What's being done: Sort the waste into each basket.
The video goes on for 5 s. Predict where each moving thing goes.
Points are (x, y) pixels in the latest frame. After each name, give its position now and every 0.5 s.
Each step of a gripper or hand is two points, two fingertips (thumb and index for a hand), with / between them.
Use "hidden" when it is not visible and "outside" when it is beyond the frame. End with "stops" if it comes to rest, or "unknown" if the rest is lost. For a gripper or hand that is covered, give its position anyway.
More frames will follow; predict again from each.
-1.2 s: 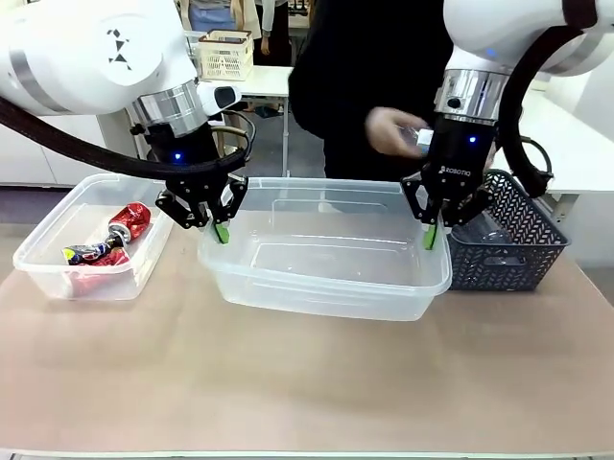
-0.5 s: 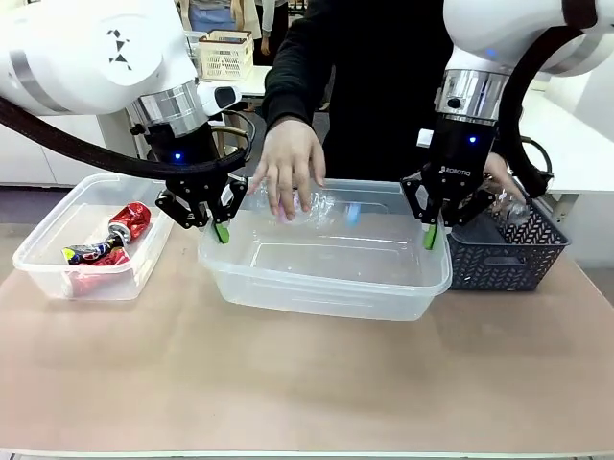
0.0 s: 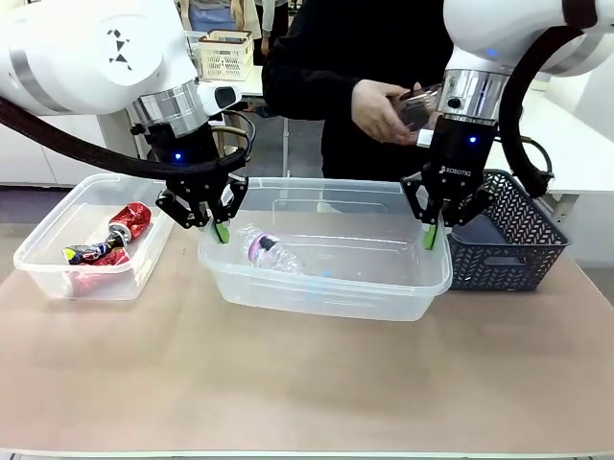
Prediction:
clear plastic bin: (325, 249) (325, 249) (325, 249) (325, 249) (325, 249) (325, 249) (325, 249) (322, 231) (314, 186) stops
small water bottle with blue cap: (276, 256) (272, 263) (278, 269) (280, 287) (280, 289) (280, 289) (280, 289) (280, 268) (279, 215) (280, 218) (279, 220)
large clear bottle with black neck ring: (437, 103) (316, 179) (338, 231) (331, 251) (329, 251) (329, 251) (329, 251) (325, 231) (317, 182) (319, 184) (319, 188)
clear plastic cup: hidden hidden hidden (391, 126) (334, 190) (336, 202) (336, 202) (333, 187) (325, 150) (329, 152) (330, 154)
hand on the left: (409, 91)/(413, 135) (331, 147)/(297, 159) (355, 165)/(349, 187) (395, 116)/(389, 145) (350, 170)/(327, 182) (317, 148)/(316, 157) (278, 145)/(291, 169) (258, 137)/(275, 177) (244, 126)/(244, 175) (247, 128)/(244, 179) (248, 126)/(245, 180)
hand on the right: (419, 86)/(425, 125) (460, 220)/(483, 241) (475, 192)/(489, 206) (401, 115)/(406, 154) (413, 138)/(415, 167) (395, 137)/(390, 147) (401, 138)/(389, 164) (398, 137)/(384, 180) (378, 131)/(372, 178) (379, 129)/(379, 181) (380, 130)/(380, 184)
robot's left gripper: (225, 240)/(222, 241) (225, 240)/(222, 241) (225, 241)/(222, 241) (225, 241)/(222, 241) (225, 241)/(222, 241) (225, 241)/(222, 241) (225, 241)/(222, 241) (224, 237)/(221, 238) (228, 181)/(226, 181) stops
robot's right gripper: (430, 249)/(428, 249) (430, 249)/(428, 249) (430, 249)/(428, 249) (430, 249)/(428, 249) (430, 249)/(428, 249) (430, 249)/(428, 249) (430, 249)/(428, 249) (427, 244)/(424, 244) (404, 187)/(401, 186) (407, 189)/(405, 189) (407, 192)/(405, 191)

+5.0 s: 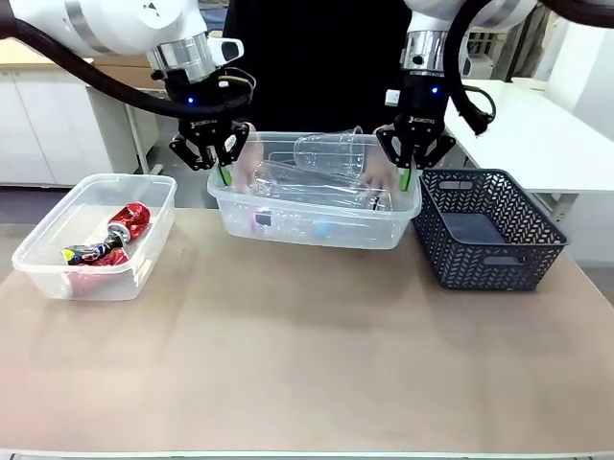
clear plastic bin: (315, 190) (316, 188) (316, 196) (315, 199) (314, 201) (312, 203) (303, 195) (293, 176) (263, 191) (225, 229) (215, 238)
small water bottle with blue cap: (279, 220) (281, 219) (283, 227) (281, 231) (281, 233) (280, 234) (271, 223) (256, 195) (235, 194) (214, 216) (206, 221)
large clear bottle with black neck ring: (319, 188) (320, 186) (320, 193) (319, 196) (318, 198) (317, 200) (309, 192) (299, 171) (266, 187) (230, 228) (220, 238)
clear plastic cup: (330, 154) (333, 153) (335, 164) (333, 168) (334, 170) (332, 172) (327, 168) (326, 154) (295, 178) (255, 225) (247, 237)
hand on the left: (248, 126)/(245, 180) (249, 126)/(246, 182) (251, 137)/(245, 191) (249, 143)/(243, 195) (248, 144)/(243, 197) (246, 146)/(242, 199) (238, 140)/(237, 190) (227, 122)/(229, 168) (236, 134)/(246, 166) (242, 169)/(249, 189) outside
hand on the right: (380, 130)/(380, 184) (380, 132)/(384, 184) (376, 140)/(386, 194) (373, 145)/(384, 198) (373, 146)/(384, 200) (371, 148)/(381, 202) (367, 145)/(374, 200) (367, 137)/(371, 193) (330, 170)/(331, 214) (280, 219)/(282, 243) (304, 220)/(308, 236)
robot's left gripper: (229, 184)/(227, 185) (246, 178)/(208, 183) (243, 152)/(195, 161) (238, 157)/(189, 166) (239, 154)/(190, 164) (240, 153)/(191, 163) (196, 147)/(139, 157) (172, 182)/(117, 195) (169, 156)/(117, 180) (20, 65)/(29, 146) (31, 66)/(35, 146)
robot's right gripper: (407, 192)/(405, 191) (418, 182)/(396, 179) (431, 150)/(400, 142) (437, 171)/(390, 159) (436, 170)/(389, 158) (436, 168)/(389, 156) (541, 183)/(497, 162) (581, 229)/(538, 205) (583, 211)/(551, 173) outside outside

